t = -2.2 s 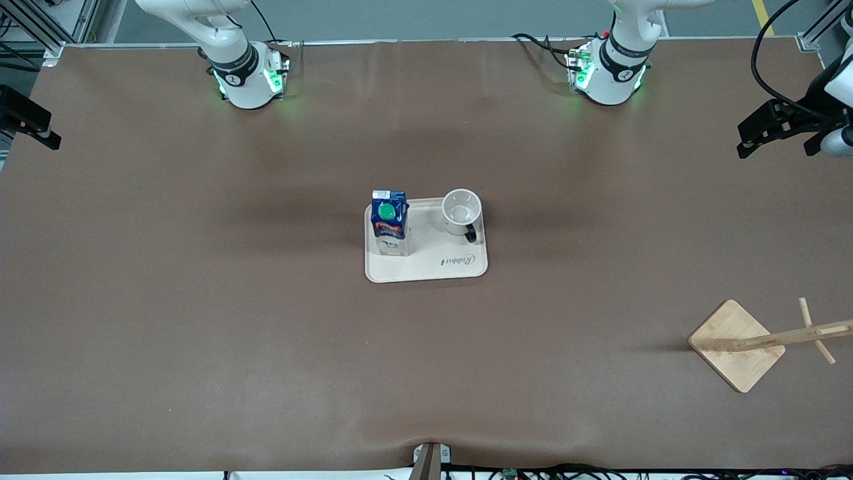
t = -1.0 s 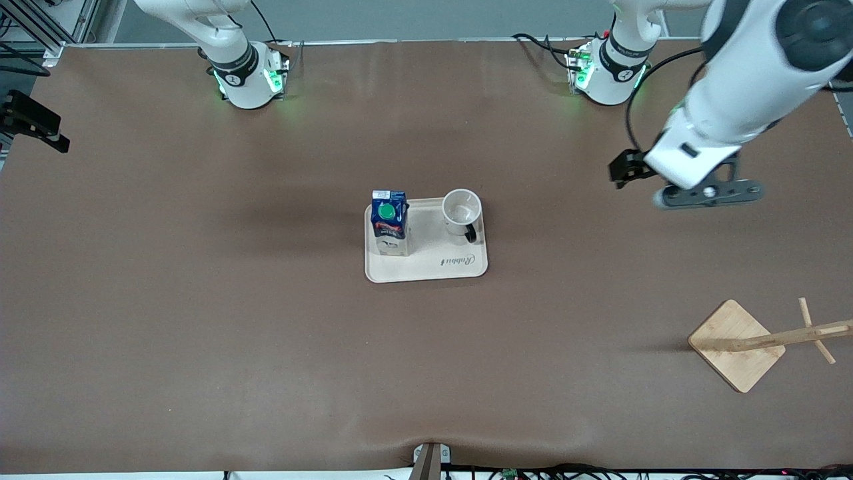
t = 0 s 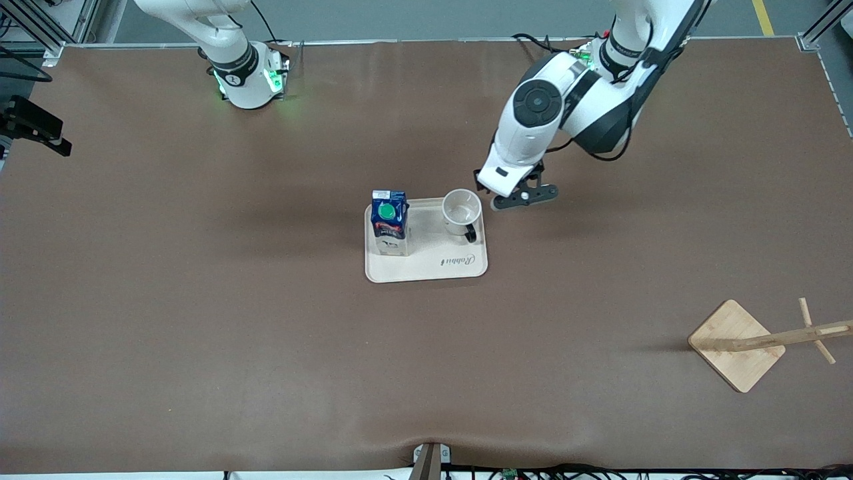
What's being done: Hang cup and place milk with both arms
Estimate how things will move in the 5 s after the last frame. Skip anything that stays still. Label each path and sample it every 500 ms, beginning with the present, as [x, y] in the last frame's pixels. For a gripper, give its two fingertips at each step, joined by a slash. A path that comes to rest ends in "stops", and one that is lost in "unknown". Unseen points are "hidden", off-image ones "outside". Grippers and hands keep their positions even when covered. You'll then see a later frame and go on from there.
white smiley mug with black handle: [461, 213] [461, 213] [461, 213] [492, 222] [528, 233] [592, 247] [696, 270] [745, 292] [761, 305] [776, 305] [790, 304]
robot's left gripper: [489, 188]/[517, 183] [470, 193]/[491, 188] [470, 205]/[488, 199] [474, 207]/[476, 206] [497, 215]/[500, 214] [621, 238]/[624, 238] [740, 259]/[743, 259] [779, 285]/[783, 285] [791, 295]/[794, 295] [809, 293]/[812, 292] [815, 292]/[818, 292]
robot's right gripper: [6, 154]/[69, 151] [8, 155]/[70, 152] [9, 156]/[71, 153] [18, 167]/[79, 164] [59, 205]/[113, 202] [80, 219]/[132, 212] [148, 220]/[192, 210] [238, 215]/[281, 211] [302, 208]/[345, 211] [343, 211]/[383, 217] [370, 212]/[409, 216]

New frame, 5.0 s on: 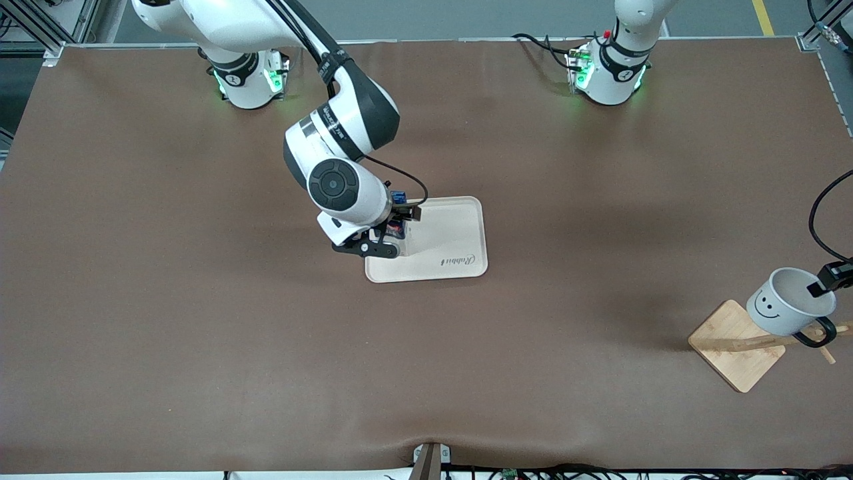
white smiley mug with black handle: [792, 304] [797, 322] [803, 340] [804, 347] [800, 335] [800, 340] [801, 341] [796, 331] stops
blue and white milk carton: [389, 223] [390, 223] [390, 223] [384, 225] [336, 228] [233, 229] [182, 238] [162, 232] [164, 228] [168, 227] [171, 228]
robot's left gripper: [814, 292]/[817, 292] [796, 297]/[819, 295] [768, 286]/[814, 286] [749, 241]/[802, 240] [764, 215]/[821, 214] [749, 181]/[811, 179] [742, 161]/[805, 158] [738, 160]/[799, 158] [747, 164]/[809, 161] [743, 163]/[803, 160] [735, 163]/[795, 161]
robot's right gripper: [370, 212]/[409, 216] [371, 211]/[409, 215] [375, 210]/[408, 213] [383, 213]/[410, 219] [324, 213]/[349, 221] [207, 218]/[234, 225] [153, 231]/[182, 232] [132, 222]/[156, 224] [134, 217]/[157, 219] [138, 222]/[160, 223] [143, 217]/[164, 219]

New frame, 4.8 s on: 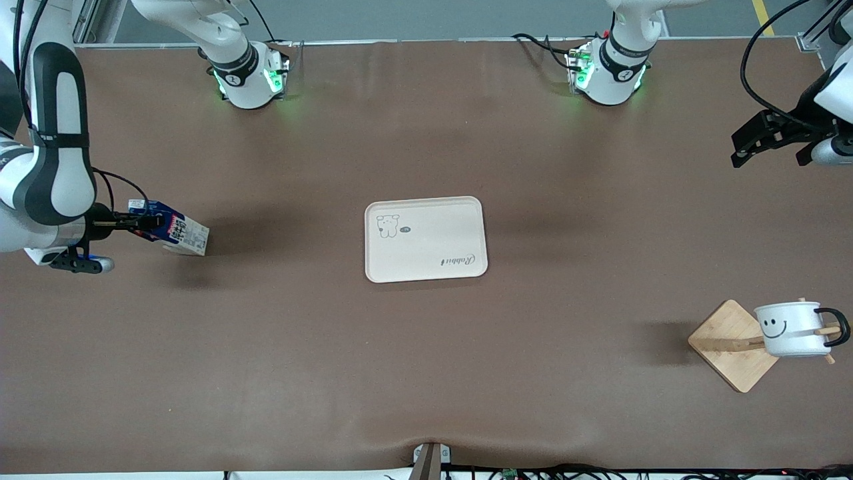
robot's right gripper: [140, 218]/[162, 220] [144, 216]/[166, 218] [144, 217]/[165, 219] [135, 218]/[167, 221] [127, 223]/[160, 226] [109, 234]/[145, 237] [66, 250]/[109, 251] outside/[48, 269] outside/[43, 258] outside/[41, 230] [13, 192]/[66, 200]

